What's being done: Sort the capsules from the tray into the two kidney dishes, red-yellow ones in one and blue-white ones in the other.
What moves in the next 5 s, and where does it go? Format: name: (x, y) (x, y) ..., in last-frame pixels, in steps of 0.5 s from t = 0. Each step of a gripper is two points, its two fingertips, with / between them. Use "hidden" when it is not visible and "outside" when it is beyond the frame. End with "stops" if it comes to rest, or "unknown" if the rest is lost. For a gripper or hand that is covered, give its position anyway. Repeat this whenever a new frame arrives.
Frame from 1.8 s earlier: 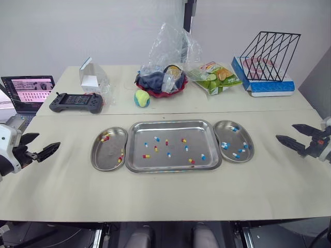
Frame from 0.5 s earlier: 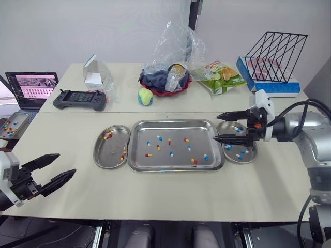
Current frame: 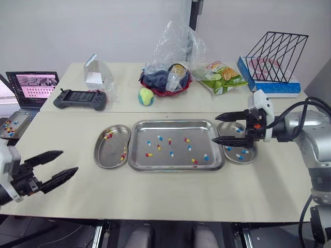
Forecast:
red-yellow capsule: (148, 155) (148, 155) (148, 155) (147, 154) (148, 154) (148, 154) (150, 149) (120, 130) (111, 150) (113, 158) (113, 158)
left gripper: (64, 151)/(79, 167) (83, 138)/(93, 159) (106, 128)/(111, 151) (140, 132)/(139, 151) (149, 147)/(147, 161) (151, 149)/(150, 160) (151, 147)/(150, 151) (121, 128)/(120, 132) (109, 134)/(111, 143) (73, 126)/(84, 141) (49, 139)/(64, 147)
right gripper: (215, 118)/(211, 140) (222, 121)/(217, 143) (232, 125)/(225, 148) (245, 134)/(234, 157) (244, 135)/(231, 156) (245, 133)/(231, 154) (241, 132)/(228, 153) (236, 130)/(224, 150) (233, 129)/(222, 148) (253, 125)/(241, 140) (272, 127)/(257, 136)

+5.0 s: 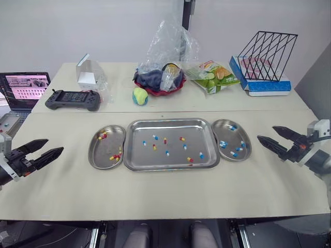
red-yellow capsule: (113, 158) (114, 157) (114, 157) (114, 157) (109, 158) stops
red-yellow capsule: (155, 147) (155, 147) (156, 147) (157, 147) hidden hidden hidden hidden (148, 149) stops
blue-white capsule: (155, 137) (156, 137) (157, 137) (157, 137) (152, 137) hidden hidden hidden hidden (148, 138) (150, 138)
left gripper: (49, 139)/(64, 147) (49, 142)/(65, 151) (62, 142)/(78, 153) (74, 142)/(89, 156) (79, 143)/(95, 158) (75, 144)/(92, 160) (72, 146)/(89, 161) (72, 145)/(89, 160) (75, 142)/(91, 158) (89, 135)/(103, 152) (90, 133)/(103, 150)
right gripper: (272, 127)/(257, 136) (265, 126)/(251, 135) (229, 123)/(218, 137) (189, 123)/(181, 139) (144, 132)/(140, 146) (137, 135)/(134, 147) (130, 138)/(129, 149) (132, 138)/(132, 144) (148, 134)/(148, 137) (210, 115)/(208, 119) (236, 107)/(225, 116)

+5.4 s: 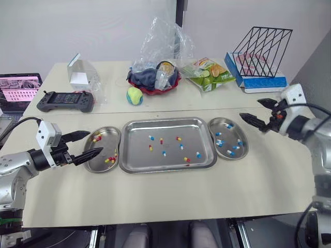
red-yellow capsule: (108, 160) (109, 159) (109, 159) (112, 157) (114, 157) (113, 157) (113, 157) (114, 157) (113, 157) stops
red-yellow capsule: (151, 148) (151, 148) (151, 147) (153, 147) (155, 147) (155, 147) (155, 147) (156, 147) (154, 142) (134, 134) (109, 141)
left gripper: (90, 132)/(103, 148) (76, 137)/(91, 151) (73, 134)/(88, 149) (94, 127)/(106, 145) (137, 126)/(141, 147) (156, 136)/(157, 153) (158, 142)/(158, 154) (158, 143)/(158, 153) (155, 139)/(155, 144) (134, 131)/(134, 136) (106, 133)/(109, 142)
right gripper: (257, 100)/(239, 114) (281, 123)/(264, 130) (281, 125)/(265, 132) (268, 126)/(254, 137) (257, 132)/(245, 149) (260, 138)/(247, 155) (265, 140)/(250, 155) (265, 139)/(250, 153) (260, 138)/(246, 153) (253, 133)/(240, 148) (245, 127)/(233, 143)

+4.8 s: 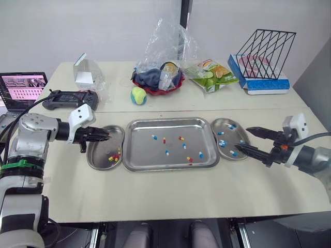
red-yellow capsule: (112, 158) (111, 158) (109, 159) (111, 158) (112, 158) (111, 158) (110, 158) (109, 160) stops
blue-white capsule: (221, 133) (220, 133) (218, 132) (220, 133) (220, 133) (220, 133) hidden (218, 132) (216, 132) (214, 131) hidden
red-yellow capsule: (109, 136) (108, 149) (107, 150) (109, 150) (110, 149) (109, 149) (108, 150) (107, 150) stops
left gripper: (109, 133)/(110, 138) (101, 133)/(107, 148) (56, 116)/(71, 128) (49, 142)/(66, 152) (45, 142)/(63, 151) (53, 138)/(70, 149) (68, 140)/(82, 155) (70, 146)/(86, 162) (71, 149)/(90, 166) (73, 151)/(91, 167) (77, 148)/(94, 165)
right gripper: (246, 129)/(234, 145) (244, 123)/(232, 139) (254, 122)/(242, 136) (269, 121)/(254, 132) (273, 122)/(257, 133) (262, 122)/(246, 134) (213, 122)/(201, 138) (171, 126)/(160, 141) (148, 128)/(142, 139) (146, 132)/(145, 139) (157, 120)/(156, 125)

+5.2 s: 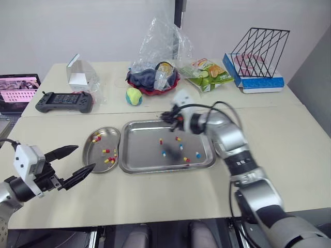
red-yellow capsule: (108, 160) (106, 161) (107, 160) (107, 160) (108, 160) (111, 160) (114, 158) (117, 157) (115, 158) stops
blue-white capsule: hidden (215, 131) (217, 132) (217, 132) (217, 133) (220, 134) (223, 135) (226, 135) (226, 134) (228, 134) (224, 133)
red-yellow capsule: (106, 151) (104, 152) (106, 151) (106, 151) (106, 151) (109, 151) (112, 150) (115, 148) (113, 149) stops
blue-white capsule: hidden (227, 127) (221, 134) (218, 138) (217, 139) (220, 140) (223, 142) (226, 142) (226, 141) hidden (225, 141)
blue-white capsule: (164, 153) (162, 153) (164, 153) (164, 153) (164, 153) (166, 154) (169, 154) stops
left gripper: (79, 146)/(96, 164) (90, 141)/(104, 158) (94, 139)/(107, 157) (68, 143)/(85, 154) (51, 145)/(71, 153) (53, 146)/(73, 155) (65, 143)/(82, 154) (81, 137)/(95, 153) (96, 136)/(108, 154) (93, 139)/(105, 157) (84, 146)/(98, 164)
right gripper: (161, 115)/(161, 118) (211, 124)/(210, 126) (232, 125)/(222, 133) (265, 125)/(248, 133) (285, 123)/(264, 129) (282, 122)/(261, 130) (269, 122)/(251, 132) (250, 116)/(236, 132) (208, 126)/(200, 147) (182, 135)/(172, 152) (171, 149)/(166, 157)

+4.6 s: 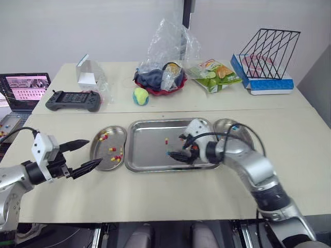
blue-white capsule: (169, 153) (169, 153) hidden hidden hidden (224, 141) (223, 141) (224, 142) (225, 142) (227, 142) (229, 143)
left gripper: (90, 141)/(103, 159) (83, 147)/(97, 164) (84, 144)/(98, 161) (88, 138)/(102, 156) (91, 138)/(104, 155) (92, 138)/(105, 154) (88, 139)/(102, 154) (86, 139)/(100, 153) (85, 130)/(100, 146) (106, 117)/(118, 132) (146, 117)/(153, 134)
right gripper: (179, 136)/(168, 153) (170, 151)/(166, 157) (178, 137)/(176, 141) (226, 120)/(226, 123) (238, 114)/(228, 122) (258, 109)/(239, 120) (290, 114)/(268, 119) (287, 123)/(266, 128) (273, 131)/(258, 140) (263, 139)/(252, 155) (261, 146)/(249, 163)

